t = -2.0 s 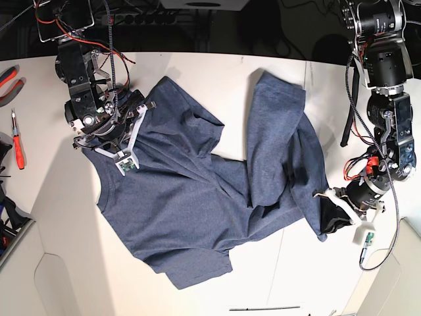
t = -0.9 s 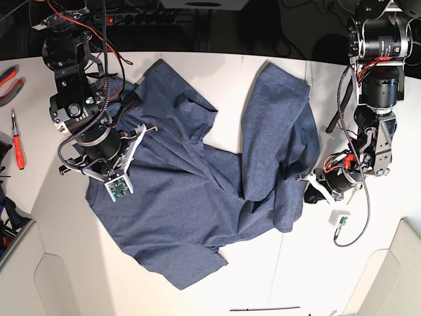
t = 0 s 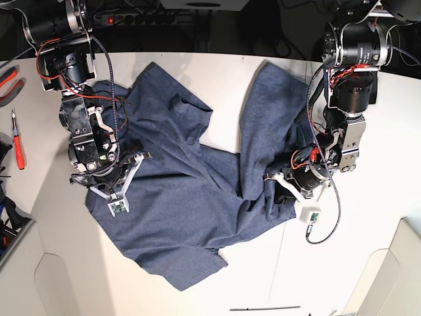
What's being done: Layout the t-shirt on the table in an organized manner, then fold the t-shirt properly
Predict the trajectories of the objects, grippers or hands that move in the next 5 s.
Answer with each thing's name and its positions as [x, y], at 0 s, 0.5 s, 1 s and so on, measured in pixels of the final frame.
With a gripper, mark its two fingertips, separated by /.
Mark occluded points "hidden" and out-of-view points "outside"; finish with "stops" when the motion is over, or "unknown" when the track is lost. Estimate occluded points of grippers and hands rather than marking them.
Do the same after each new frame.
blue t-shirt: [194, 174] [200, 172] [191, 172] [193, 173] [197, 174] [199, 175] [199, 177] [199, 179] [203, 181] [210, 184] [217, 188]
robot's left gripper: [279, 201]/[278, 201] [332, 201]/[331, 201] [349, 223]/[348, 223] [307, 201]/[307, 201] [372, 228]/[371, 228] [320, 222]/[319, 222] [319, 183]/[319, 183] [350, 212]/[349, 212] [327, 226]/[327, 226] [319, 159]/[319, 159] [377, 182]/[377, 182]
robot's right gripper: [118, 174]/[118, 174] [110, 163]/[110, 163] [86, 158]/[86, 158] [87, 163]/[87, 163] [87, 162]/[87, 163] [87, 214]/[87, 214] [93, 190]/[93, 191] [98, 194]/[98, 194] [99, 216]/[99, 216] [80, 194]/[79, 195] [78, 186]/[78, 186]

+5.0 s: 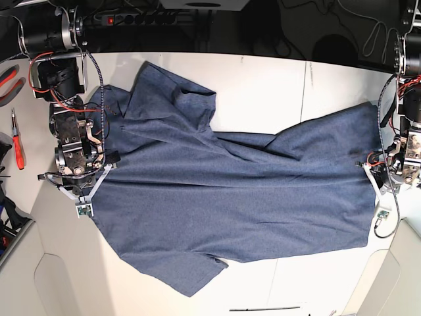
blue t-shirt: [217, 188] [215, 188] [214, 187] [211, 186] [212, 187] [211, 186] [210, 186] [210, 185] [210, 182] [209, 174] [209, 174]
robot's left gripper: [377, 182]/[377, 182] [361, 213]/[352, 210] [350, 162]/[350, 162] [360, 172]/[360, 171] [384, 213]/[383, 213] [367, 227]/[355, 223] [342, 199]/[329, 192] [339, 195]/[327, 188] [356, 201]/[343, 196] [372, 188]/[358, 181] [388, 159]/[373, 154]
robot's right gripper: [78, 186]/[78, 186] [66, 209]/[66, 209] [115, 156]/[115, 156] [113, 131]/[113, 131] [102, 155]/[101, 155] [121, 150]/[108, 153] [130, 75]/[116, 77] [150, 86]/[139, 85] [153, 66]/[153, 66] [153, 47]/[153, 47] [154, 47]/[153, 47]

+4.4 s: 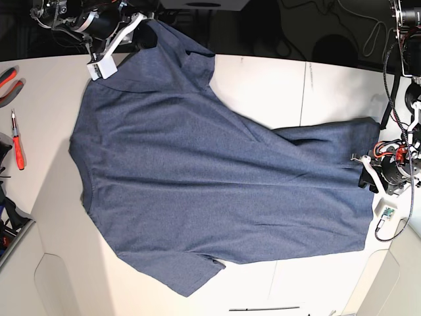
robot's left gripper: [370, 189]/[358, 184] [393, 163]/[378, 158] [384, 165]/[369, 160] [368, 166]/[367, 166] [384, 175]/[381, 174] [383, 165]/[372, 163] [367, 163]/[367, 162] [368, 161]/[367, 161] [400, 164]/[387, 165] [376, 172]/[363, 169] [367, 166]/[366, 165]

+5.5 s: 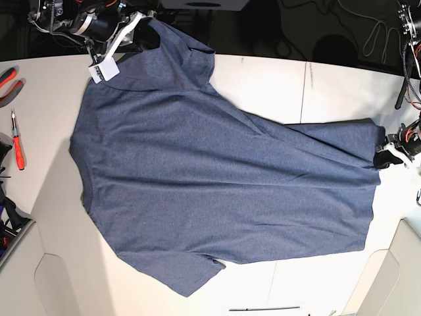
blue t-shirt: [210, 172] [214, 167] [214, 166] [214, 165] [217, 163] [220, 158] stops
robot's left gripper: [379, 164]/[378, 164] [379, 142]/[378, 142] [387, 141]/[383, 138] [383, 139]/[383, 139] [394, 111]/[394, 111] [386, 82]/[385, 82] [388, 83]/[388, 83] [388, 85]/[388, 84] [388, 88]/[388, 88] stops
robot's right gripper: [155, 47]/[155, 47] [156, 45]/[156, 45] [156, 45]/[156, 45] [156, 45]/[156, 45] [156, 44]/[156, 44] [156, 43]/[155, 43] [160, 33]/[149, 38] [144, 62]/[126, 69] [94, 84]/[82, 81] [83, 84]/[73, 79] [100, 77]/[92, 73]

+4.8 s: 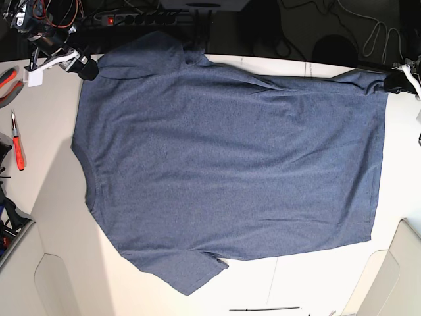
blue t-shirt: [220, 159] [220, 160] [220, 160] [217, 159] [218, 165] [220, 173] [223, 181] stops
robot's left gripper: [389, 88]/[388, 88] [389, 88]/[388, 88] [391, 106]/[391, 105] [416, 117]/[415, 117] [408, 154]/[407, 154] [395, 160]/[395, 160] [402, 166]/[401, 166] [410, 169]/[399, 168] [392, 175]/[392, 175] [367, 152]/[366, 152] [364, 130]/[364, 130]
robot's right gripper: [92, 77]/[83, 72] [101, 74]/[101, 74] [98, 90]/[98, 90] [80, 80]/[80, 80] [91, 142]/[91, 142] [113, 168]/[113, 168] [112, 175]/[111, 175] [113, 175]/[101, 174] [107, 194]/[106, 194] [95, 155]/[95, 155] [104, 132]/[104, 132]

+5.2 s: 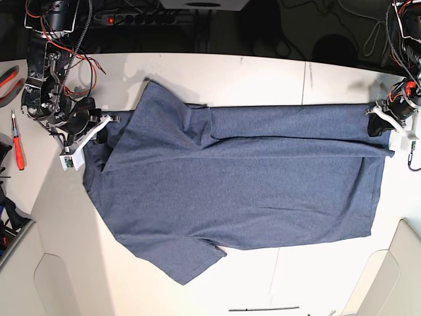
blue t-shirt: [224, 177] [218, 147] [216, 140] stops
robot's left gripper: [365, 119]/[364, 119] [363, 96]/[363, 96] [363, 95]/[363, 95] [390, 136]/[383, 134] outside outside outside outside outside outside [417, 132]/[412, 132]
robot's right gripper: [99, 118]/[99, 118] [92, 75]/[91, 75] [91, 78]/[91, 78] [94, 127]/[82, 129] [134, 55]/[123, 58] [156, 42]/[147, 41] [161, 46]/[161, 46] [158, 104]/[157, 104] [182, 164]/[165, 169] [144, 206]/[126, 208] [95, 195]/[79, 191]

